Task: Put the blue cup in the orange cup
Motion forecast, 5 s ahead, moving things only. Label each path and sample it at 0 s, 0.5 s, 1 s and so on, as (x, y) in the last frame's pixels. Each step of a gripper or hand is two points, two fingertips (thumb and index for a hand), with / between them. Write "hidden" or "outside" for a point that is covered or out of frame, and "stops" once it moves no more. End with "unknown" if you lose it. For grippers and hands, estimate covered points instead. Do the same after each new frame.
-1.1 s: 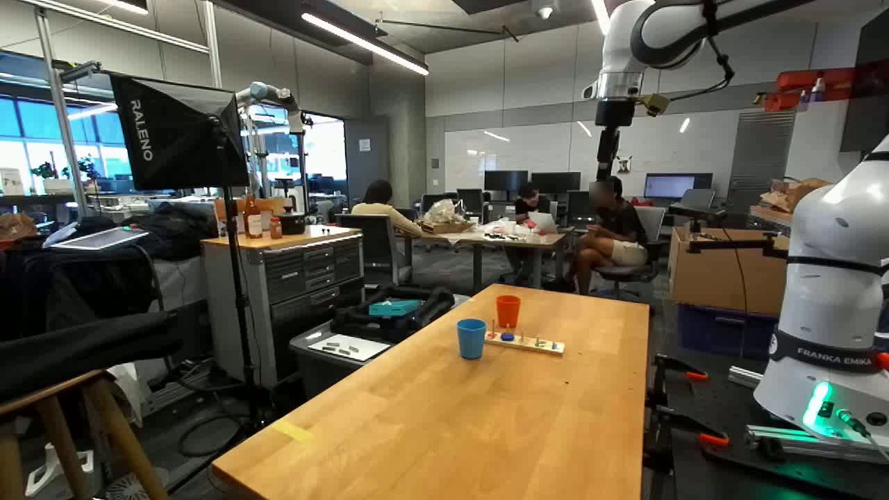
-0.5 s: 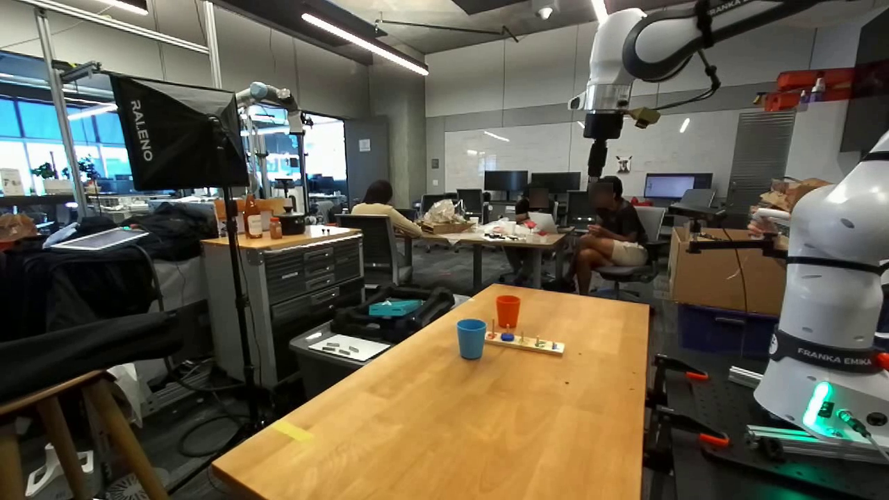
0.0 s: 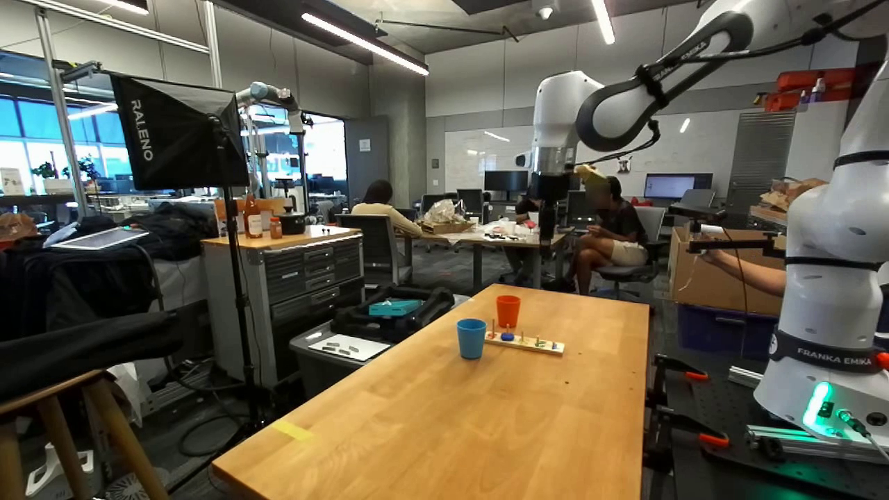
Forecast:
blue cup: (471, 339) (471, 339) (471, 339) (471, 339) (473, 337) (478, 323) (475, 286) (503, 273) (514, 279) (512, 290) (509, 301)
human hand: (707, 250)/(700, 256) (677, 250)/(669, 257) (664, 251)/(656, 258) (668, 258)/(660, 265) (675, 261)/(667, 266) (689, 251)/(681, 255) (715, 252)/(706, 256) (715, 264)/(706, 269) (712, 265)/(704, 271) (716, 259)/(707, 265) (719, 254)/(711, 259)
gripper: (544, 240)/(545, 253) (508, 285)/(504, 303) (483, 312)/(477, 331) (470, 325)/(463, 344) (474, 335)/(472, 342) (475, 333)/(475, 335) (470, 290)/(469, 291) (503, 274)/(503, 275) (512, 283)/(511, 284) (505, 288)/(504, 289) (509, 286)/(503, 295)

